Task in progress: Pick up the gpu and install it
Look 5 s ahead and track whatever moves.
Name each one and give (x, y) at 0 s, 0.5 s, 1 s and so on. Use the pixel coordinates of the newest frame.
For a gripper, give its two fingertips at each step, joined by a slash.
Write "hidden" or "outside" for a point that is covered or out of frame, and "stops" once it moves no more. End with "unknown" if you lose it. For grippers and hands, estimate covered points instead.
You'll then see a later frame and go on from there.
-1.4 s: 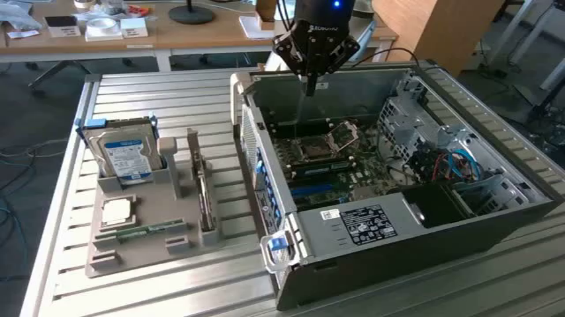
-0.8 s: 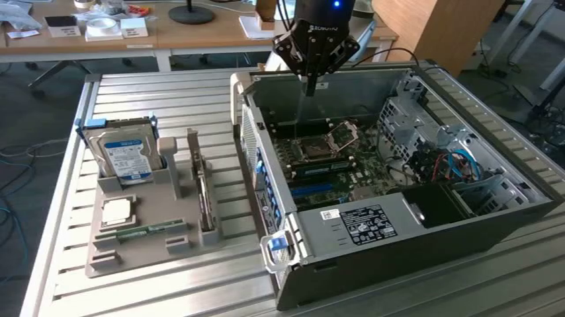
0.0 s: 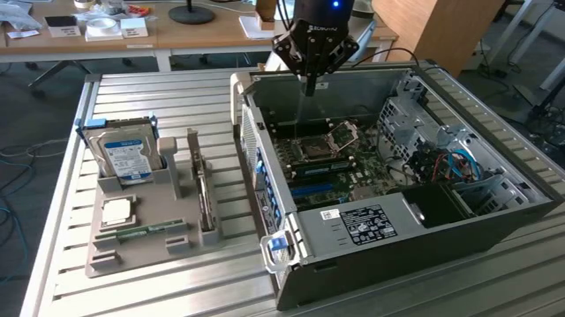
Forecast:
gripper: (307, 92)/(306, 92) (303, 93)/(303, 93) (299, 93)/(299, 93) (293, 94)/(293, 94) (286, 94)/(286, 94) (278, 95)/(278, 95) (270, 96)/(270, 96) (260, 96)/(260, 96) (250, 97)/(250, 97) (242, 98)/(242, 98) (233, 99)/(233, 99)

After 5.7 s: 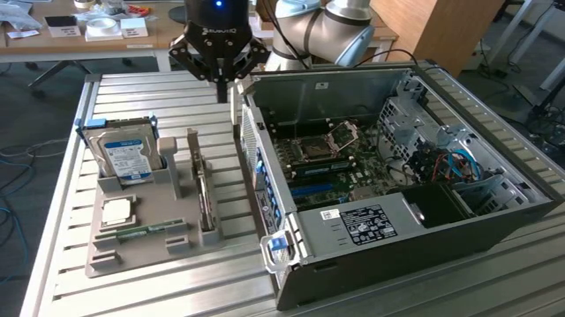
gripper: (222, 100)/(222, 100) (214, 101)/(214, 101) (207, 101)/(206, 101) (202, 102)/(201, 102) (201, 102)/(201, 102) (200, 102)/(200, 102) (199, 102)/(198, 102) (198, 105)/(197, 105) (198, 110)/(197, 110) (198, 115)/(198, 115) (198, 119)/(197, 119)

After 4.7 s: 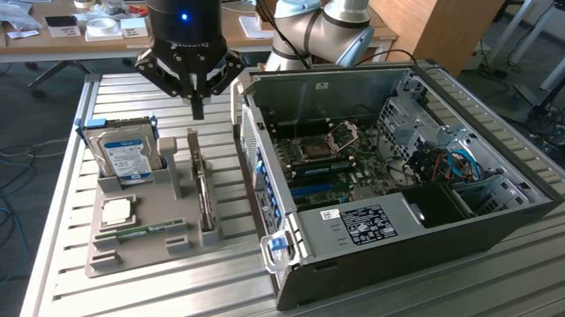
gripper: (198, 117)/(198, 117) (198, 120)/(197, 120) (196, 122)/(196, 122) (194, 125)/(193, 125) (192, 126)/(192, 126) (192, 127)/(192, 127) (192, 130)/(192, 130) stops

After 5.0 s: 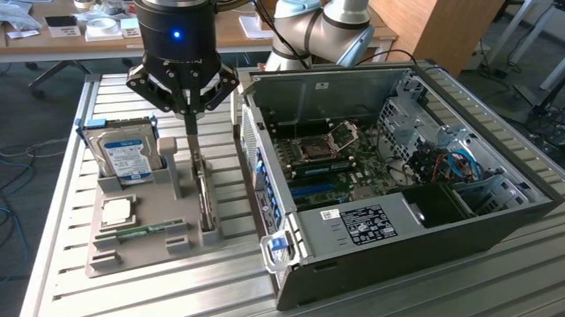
gripper: (192, 131)/(192, 131) (192, 131)/(192, 131) (197, 131)/(186, 132) (204, 131)/(180, 132) (204, 131)/(180, 132) (204, 131)/(180, 132) (204, 131)/(180, 132) (204, 131)/(180, 132) (204, 134)/(180, 135) (204, 138)/(181, 139) (205, 141)/(182, 143)

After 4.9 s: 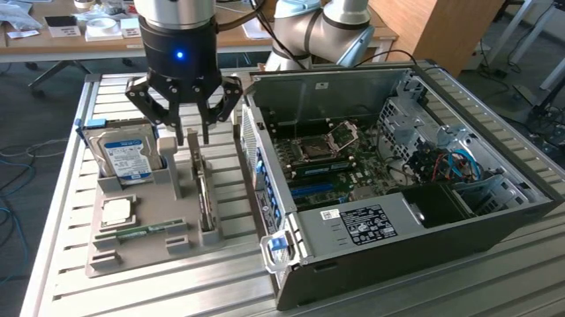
gripper: (205, 141)/(182, 142) (205, 142)/(182, 144) (204, 145)/(181, 146) (204, 148)/(181, 150) (204, 152)/(182, 154) (205, 156)/(183, 157) (205, 156)/(183, 157) (206, 158)/(185, 160) (207, 161)/(186, 163) stops

